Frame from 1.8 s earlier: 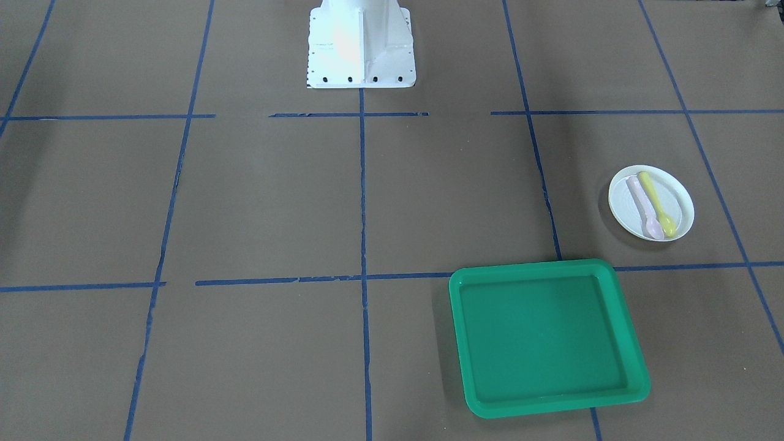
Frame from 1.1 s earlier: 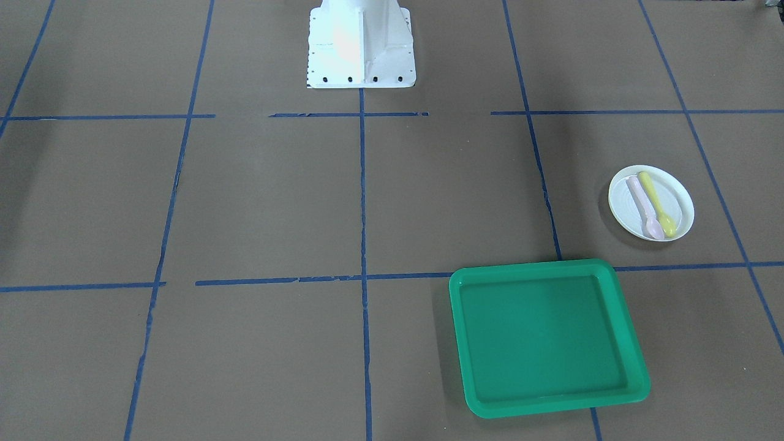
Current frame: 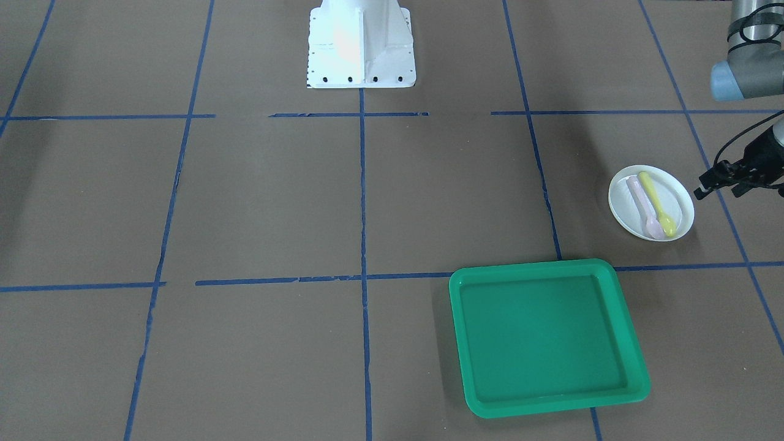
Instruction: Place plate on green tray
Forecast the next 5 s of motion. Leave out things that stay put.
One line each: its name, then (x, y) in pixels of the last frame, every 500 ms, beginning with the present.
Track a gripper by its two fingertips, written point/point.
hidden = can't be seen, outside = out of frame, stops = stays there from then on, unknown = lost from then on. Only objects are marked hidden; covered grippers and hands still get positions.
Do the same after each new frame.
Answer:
white plate with two spoons: (650, 203) (650, 203) (650, 203) (650, 203) (650, 203) (647, 199) (643, 196) (647, 189) (650, 186) (621, 234) (591, 282)
black robot gripper: (697, 195)/(702, 179) (683, 198)/(686, 183) (669, 202)/(671, 186) (670, 201)/(673, 187) (671, 200)/(674, 187) (675, 196)/(676, 187) (678, 192)/(678, 187) (683, 186)/(683, 182) (685, 184)/(685, 180) (655, 225)/(655, 221) (626, 266)/(625, 262)

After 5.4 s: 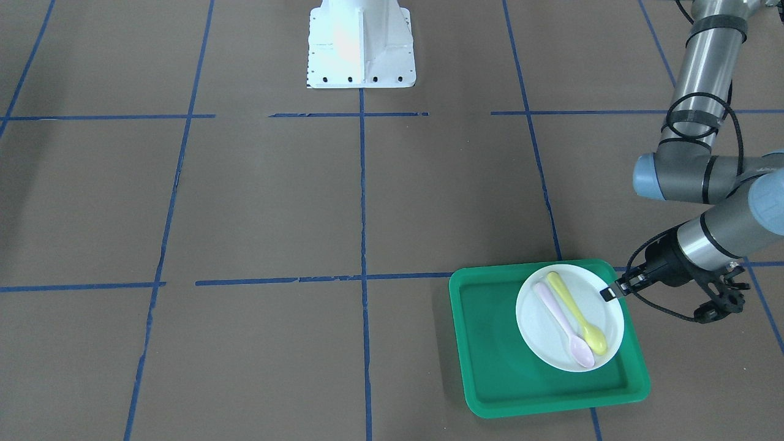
white plate with two spoons: (570, 317) (560, 324) (551, 331) (543, 337) stops
black robot gripper: (604, 296)/(603, 293) (593, 302)/(591, 298) (581, 307)/(580, 302) (579, 304)/(579, 297) (620, 260)/(623, 242) (642, 238)/(646, 213) outside outside outside outside outside

